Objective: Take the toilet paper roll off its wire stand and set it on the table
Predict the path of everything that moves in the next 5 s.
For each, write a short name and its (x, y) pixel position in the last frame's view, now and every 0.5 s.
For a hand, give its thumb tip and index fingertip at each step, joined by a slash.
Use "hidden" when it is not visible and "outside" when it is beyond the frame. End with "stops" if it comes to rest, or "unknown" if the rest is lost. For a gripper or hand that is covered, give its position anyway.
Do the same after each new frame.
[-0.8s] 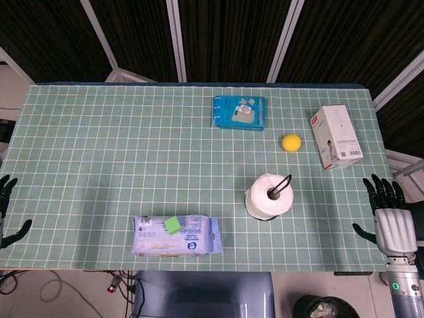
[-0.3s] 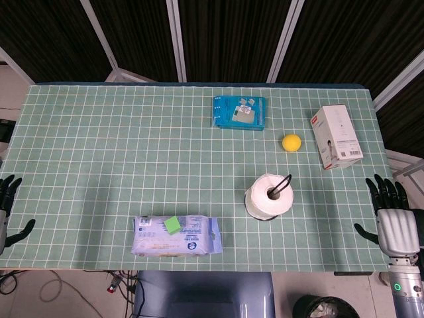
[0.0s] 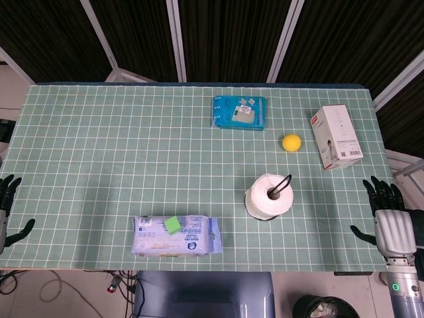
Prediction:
white toilet paper roll: (269, 197) (269, 197) (269, 197) (269, 197) (266, 197) (266, 197) (263, 196) (259, 194) (262, 189) (270, 174) (284, 153)
black wire stand: (268, 197) (268, 197) (268, 197) (268, 197) (266, 197) (265, 197) (263, 197) (260, 195) (260, 191) (260, 184) (260, 181)
right robot hand: (351, 227)/(364, 180) (326, 219)/(344, 175) (301, 211)/(319, 170) (284, 217)/(297, 175) (272, 226)/(284, 181) (266, 220)/(281, 179) (260, 216)/(277, 180) (255, 211)/(273, 178) (257, 206)/(275, 173) (266, 194)/(284, 158) (280, 179)/(302, 135)

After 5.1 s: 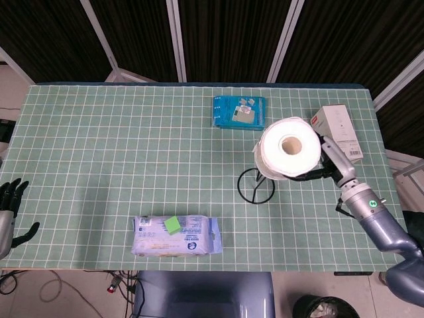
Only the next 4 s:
white toilet paper roll: (288, 148) (333, 129) (351, 163) (331, 202) (305, 209) (296, 212) stops
right robot hand: (284, 176)/(305, 131) (323, 154)/(350, 110) (343, 184)/(368, 147) (325, 221)/(346, 185) (300, 227)/(318, 193) (294, 231)/(307, 192) (322, 231)/(335, 182) (349, 233)/(361, 181) (353, 233)/(358, 186)

